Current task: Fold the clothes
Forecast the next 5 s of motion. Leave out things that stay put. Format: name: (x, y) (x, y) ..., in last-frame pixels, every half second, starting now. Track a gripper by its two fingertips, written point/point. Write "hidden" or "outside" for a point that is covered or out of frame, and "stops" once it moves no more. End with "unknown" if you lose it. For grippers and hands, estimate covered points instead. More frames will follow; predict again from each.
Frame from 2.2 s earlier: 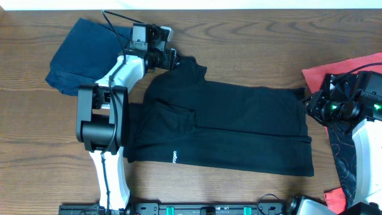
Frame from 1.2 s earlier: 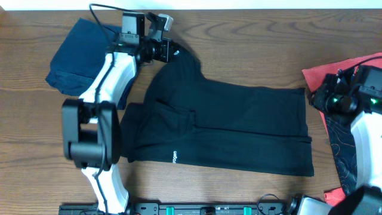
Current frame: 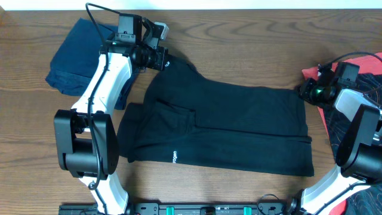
black t-shirt: (214, 124) (213, 125) (211, 135) (211, 139) (210, 141) (210, 143) (210, 143) (210, 143) (210, 143) (207, 143) (204, 142)
robot's left gripper: (167, 57)/(167, 57) (162, 60)/(163, 60) (145, 101)/(146, 101) (141, 133)/(142, 133) (136, 139)/(139, 139) (128, 136)/(143, 137) (128, 132)/(145, 133) (140, 133)/(156, 133) (152, 138)/(152, 138) (139, 132)/(141, 132) (133, 141)/(148, 139)
robot's right gripper: (296, 89)/(299, 91) (308, 96)/(308, 96) (317, 124)/(317, 124) (320, 138)/(320, 138) (321, 147)/(321, 147) (320, 150)/(323, 153) (319, 143)/(331, 154) (285, 118)/(295, 125) (280, 118)/(291, 124) (294, 125)/(309, 135) (288, 137)/(302, 148)

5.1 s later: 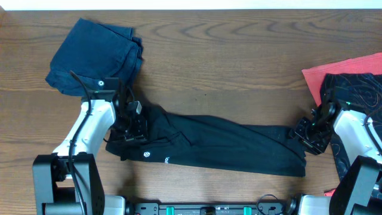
robot's left gripper: (134, 142)/(148, 139) (144, 149)/(145, 148) (130, 144)/(131, 144) (122, 144)/(135, 142) (126, 116)/(142, 114) (143, 122)/(144, 122) (129, 123)/(130, 123) (122, 125)/(123, 124) (118, 132)/(136, 127) (134, 137)/(144, 135) (139, 142)/(140, 142)
robot's right gripper: (288, 137)/(301, 147) (287, 136)/(301, 147) (290, 138)/(303, 149) (299, 138)/(311, 151) (291, 139)/(298, 146) (294, 142)/(296, 144) (301, 147)/(301, 147) (300, 147)/(301, 148) (305, 130)/(312, 138) (297, 134)/(302, 140) (306, 124)/(306, 124)

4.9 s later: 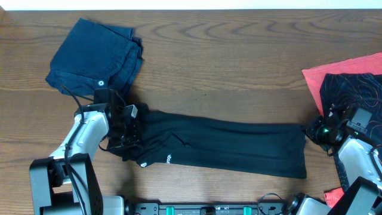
black t-shirt: (203, 142) (203, 142) (203, 142) (204, 142) (206, 142) (214, 126) (213, 121) (211, 121) (211, 121) (211, 121) (215, 122)
robot's left gripper: (140, 142)/(140, 142) (131, 142)/(142, 139) (127, 126)/(142, 124) (134, 125)/(140, 124) (153, 128)/(153, 128) (158, 120)/(159, 120) (153, 119)/(165, 118) (147, 111)/(165, 110) stops
robot's right gripper: (305, 125)/(305, 125) (304, 124)/(312, 134) (302, 142)/(310, 153) (305, 142)/(306, 143) (298, 148)/(298, 148) (300, 133)/(300, 133) (299, 123)/(303, 132) (308, 122)/(319, 134) (297, 126)/(305, 134) (299, 132)/(300, 132) (308, 130)/(308, 130)

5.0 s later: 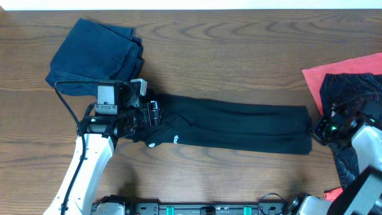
black t-shirt: (215, 122) (216, 122) (217, 122) (217, 122) (216, 122) (223, 124) (215, 123) (211, 123) stops
robot's right gripper: (308, 130)/(308, 130) (293, 122)/(293, 122) (303, 120)/(319, 132) (304, 123)/(313, 134) (296, 125)/(298, 127) (315, 124)/(315, 124) (288, 124)/(288, 124) (262, 120)/(272, 123) (291, 124)/(291, 124) (254, 142)/(254, 142) (264, 114)/(276, 119)

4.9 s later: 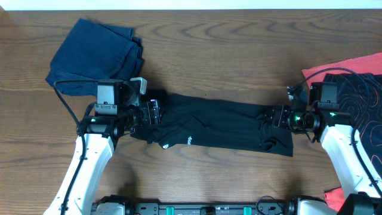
black t-shirt: (211, 123) (211, 123) (211, 123) (211, 123) (210, 123) (209, 123) (209, 123) (210, 123) (212, 124) (219, 122) (221, 120)
robot's right gripper: (264, 115)/(275, 119) (258, 105)/(259, 105) (262, 116)/(275, 122) (258, 120)/(258, 120) (263, 108)/(263, 108) (282, 107)/(294, 116) (284, 125)/(299, 135) (270, 129)/(274, 131) (287, 127)/(287, 127) (295, 122)/(295, 122) (274, 118)/(274, 118)

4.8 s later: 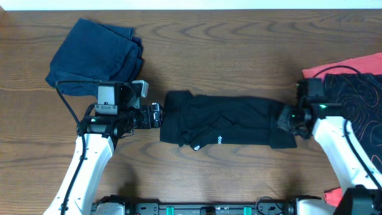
black t-shirt: (224, 121) (217, 120) stops
robot's right gripper: (285, 124)/(285, 124) (256, 107)/(262, 110) (249, 110)/(258, 112) (245, 120)/(254, 122) (264, 121)/(264, 121) (251, 128)/(251, 128) (257, 125)/(257, 125) (266, 128)/(266, 128) (247, 124)/(259, 123) (258, 105)/(258, 105) (234, 109)/(236, 109)

